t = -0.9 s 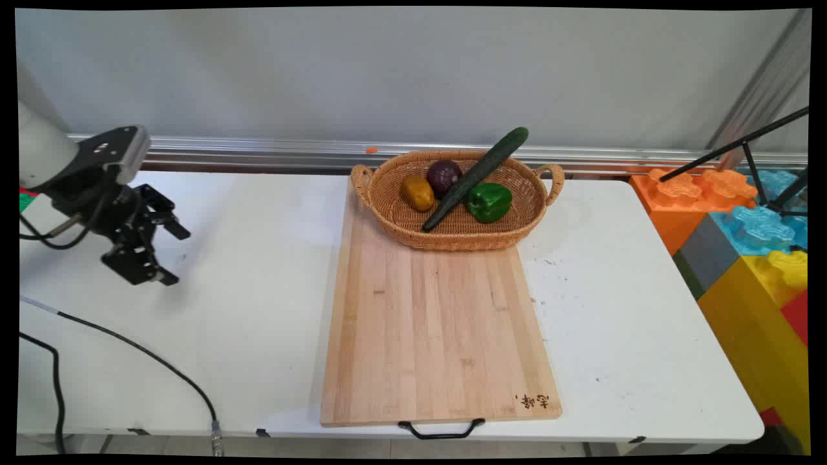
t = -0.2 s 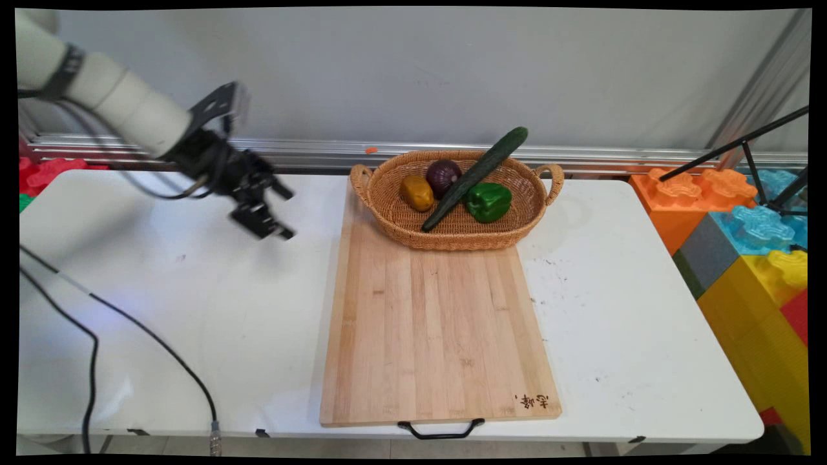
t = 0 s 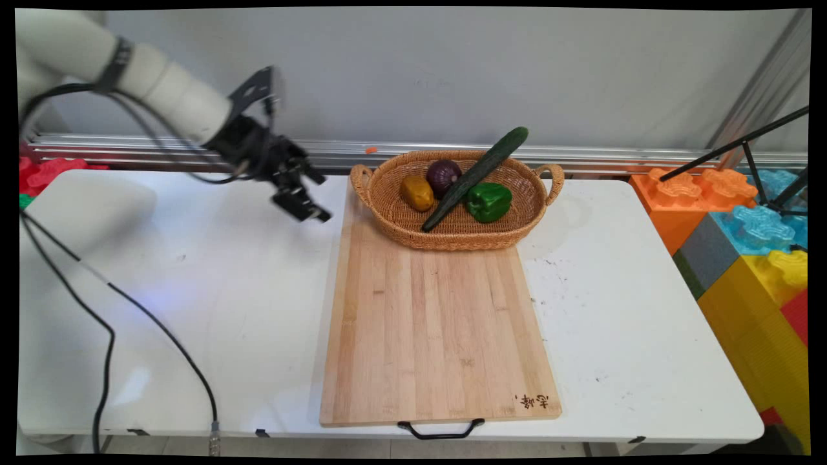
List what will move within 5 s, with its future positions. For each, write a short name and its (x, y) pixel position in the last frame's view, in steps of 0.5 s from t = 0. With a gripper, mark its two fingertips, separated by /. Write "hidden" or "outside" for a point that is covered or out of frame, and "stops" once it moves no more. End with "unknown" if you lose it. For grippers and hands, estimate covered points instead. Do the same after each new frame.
yellow-brown potato: (416, 192) (416, 192) (416, 192) (416, 192) (416, 193) (412, 194) (408, 195) (408, 192) (407, 177) (412, 174) (426, 218)
black robot gripper: (323, 180)/(328, 217) (373, 158)/(384, 191) (404, 159)/(413, 189) (412, 166)/(422, 194) (418, 173)/(429, 199) (417, 177)/(427, 200) (415, 180)/(426, 201) (415, 177)/(425, 198) (417, 162)/(427, 182) (423, 160)/(433, 180) (441, 203)/(451, 223)

